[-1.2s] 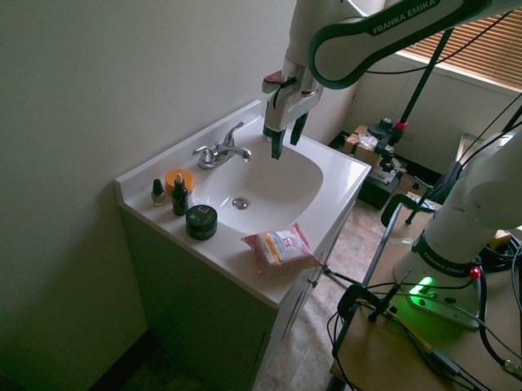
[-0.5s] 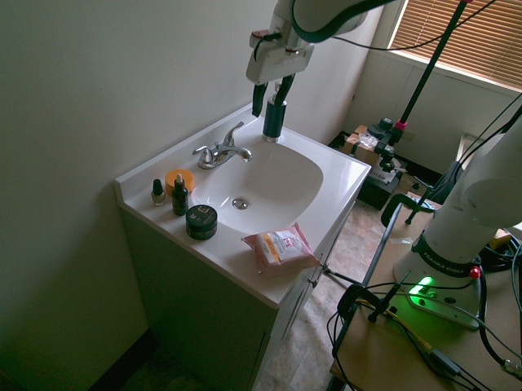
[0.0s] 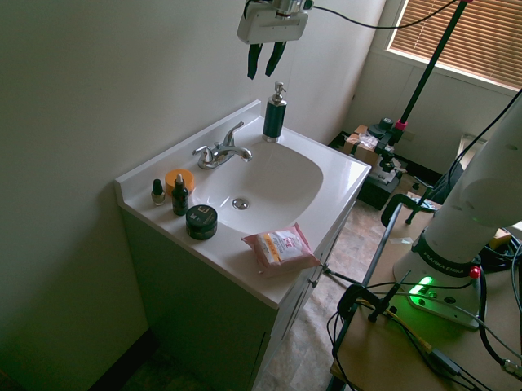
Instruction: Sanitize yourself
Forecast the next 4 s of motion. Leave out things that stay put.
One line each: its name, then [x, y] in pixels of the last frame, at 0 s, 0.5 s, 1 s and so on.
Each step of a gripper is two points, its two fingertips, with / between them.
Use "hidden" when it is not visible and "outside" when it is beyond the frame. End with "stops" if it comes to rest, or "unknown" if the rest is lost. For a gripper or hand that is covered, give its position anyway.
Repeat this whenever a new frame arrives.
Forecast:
robot gripper: [251, 78]/[268, 76] [270, 77]/[277, 76] [279, 81]/[281, 81] [279, 85]/[282, 85] [278, 88]/[281, 88] [267, 80]/[270, 80] [272, 105]/[275, 105] [274, 131]/[280, 128] [274, 149]/[283, 145]

